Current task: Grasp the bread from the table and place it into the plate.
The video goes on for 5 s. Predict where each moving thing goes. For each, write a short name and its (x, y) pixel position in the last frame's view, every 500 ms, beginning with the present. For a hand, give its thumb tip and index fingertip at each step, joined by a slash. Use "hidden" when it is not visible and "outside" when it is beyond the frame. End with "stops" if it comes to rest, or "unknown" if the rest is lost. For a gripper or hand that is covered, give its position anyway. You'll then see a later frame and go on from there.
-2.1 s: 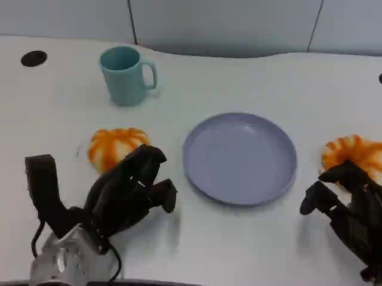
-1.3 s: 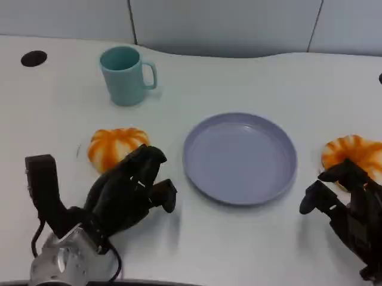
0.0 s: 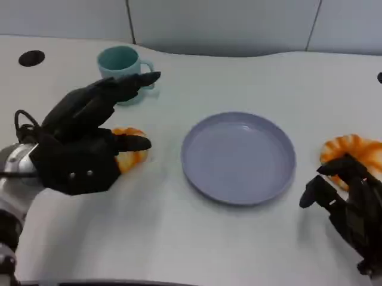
left robot hand: (150, 144)/(160, 74) (124, 154)/(138, 94) (114, 158)/(127, 112) (110, 161)/(122, 119) (107, 164)/(121, 124) (103, 165)/(119, 125) (97, 167)/(116, 126) (97, 163)/(117, 119) (101, 156)/(120, 104) (105, 148)/(124, 89) (114, 144)/(128, 98)
right robot hand: (301, 206)/(318, 170) (300, 207)/(317, 171) (298, 208)/(314, 173) (292, 209)/(309, 173) (287, 207)/(304, 172) (286, 207)/(303, 171) (284, 203)/(303, 168) (284, 200)/(303, 164) (284, 198)/(303, 162) stops

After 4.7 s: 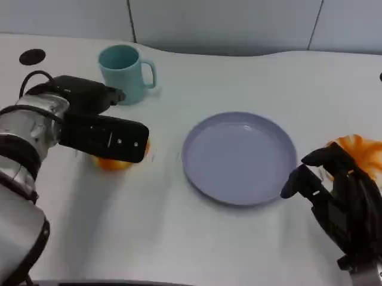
left robot hand: (110, 145)/(125, 97) (117, 144)/(131, 98) (127, 156)/(140, 108) (120, 166)/(132, 119) (107, 171)/(124, 126) (105, 167)/(125, 124) (106, 162)/(127, 121) (107, 154)/(129, 111) (111, 128)/(130, 79) (120, 133)/(135, 87) (130, 152)/(135, 108)
right robot hand: (283, 197)/(301, 161) (283, 195)/(301, 160) (280, 194)/(298, 158) (281, 196)/(298, 159) (281, 199)/(297, 160) (281, 199)/(297, 158) (282, 199)/(297, 157) (282, 198)/(297, 157) (283, 196)/(299, 153) stops

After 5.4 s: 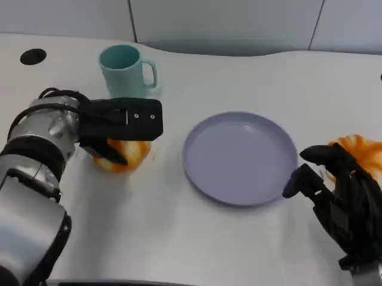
orange striped bread roll: (121, 148) (122, 149) (121, 148) (121, 148) (119, 151) (119, 154) (116, 152) (114, 151) (113, 151) (114, 153) (114, 155)
left robot hand: (127, 164)/(135, 119) (131, 174)/(140, 126) (124, 173)/(134, 126) (119, 170)/(134, 125) (112, 164)/(130, 123) (110, 160)/(128, 122) (109, 164)/(125, 125) (108, 169)/(122, 128) (108, 169)/(121, 128) (110, 167)/(123, 126) (105, 158)/(121, 117)
right robot hand: (285, 196)/(300, 154) (284, 198)/(300, 156) (285, 204)/(300, 163) (285, 204)/(301, 163) (289, 203)/(304, 162) (289, 200)/(304, 159) (289, 201)/(304, 160) (288, 203)/(304, 162) (288, 203)/(304, 162) (289, 202)/(304, 161) (289, 198)/(305, 157)

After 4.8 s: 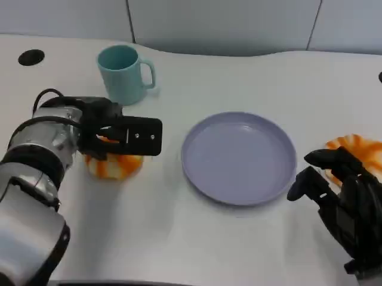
left robot hand: (105, 160)/(120, 119) (106, 157)/(123, 115) (107, 160)/(125, 117) (107, 171)/(121, 123) (107, 170)/(121, 125) (107, 167)/(121, 125) (108, 158)/(123, 118) (113, 150)/(133, 107) (114, 160)/(136, 115) (110, 168)/(129, 124) (107, 171)/(126, 128)
right robot hand: (289, 199)/(304, 158) (289, 197)/(305, 156) (289, 197)/(305, 156) (289, 198)/(305, 157) (289, 198)/(305, 157) (290, 199)/(305, 158) (290, 198)/(305, 157) (290, 196)/(305, 155) (290, 196)/(306, 155) (291, 201)/(307, 160) (289, 207)/(305, 166)

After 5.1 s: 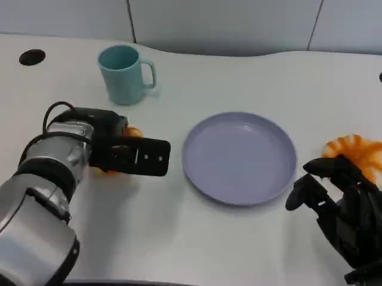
orange striped bread roll: (115, 150) (116, 150) (118, 151) (118, 151) (115, 153) (111, 156) stops
left robot hand: (107, 171)/(126, 128) (110, 178)/(127, 132) (116, 176)/(132, 126) (117, 177)/(136, 111) (117, 178)/(136, 117) (117, 180)/(135, 128) (118, 180)/(136, 123) (118, 181)/(137, 117) (118, 181)/(137, 115) (118, 181)/(138, 112) (118, 181)/(136, 118)

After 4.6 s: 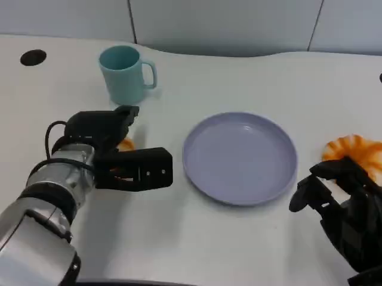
orange striped bread roll: (109, 159) (108, 157) (108, 156) (108, 156) (108, 161) (109, 164) (110, 163) (110, 163) (113, 149) (121, 136) (143, 126)
left robot hand: (118, 181)/(138, 112) (118, 181)/(135, 119) (117, 181)/(133, 126) (118, 179)/(131, 126) (119, 179)/(132, 130) (119, 180)/(134, 138) (120, 179)/(135, 145) (120, 179)/(136, 145) (121, 168)/(138, 133) (127, 158)/(146, 120) (148, 151)/(169, 111)
right robot hand: (291, 210)/(310, 170) (292, 211)/(310, 171) (292, 211)/(310, 171) (292, 211)/(310, 171) (293, 212)/(311, 172) (293, 211)/(311, 172) (292, 210)/(310, 170) (292, 210)/(311, 169) (291, 205)/(309, 165) (294, 201)/(312, 160) (293, 196)/(311, 155)

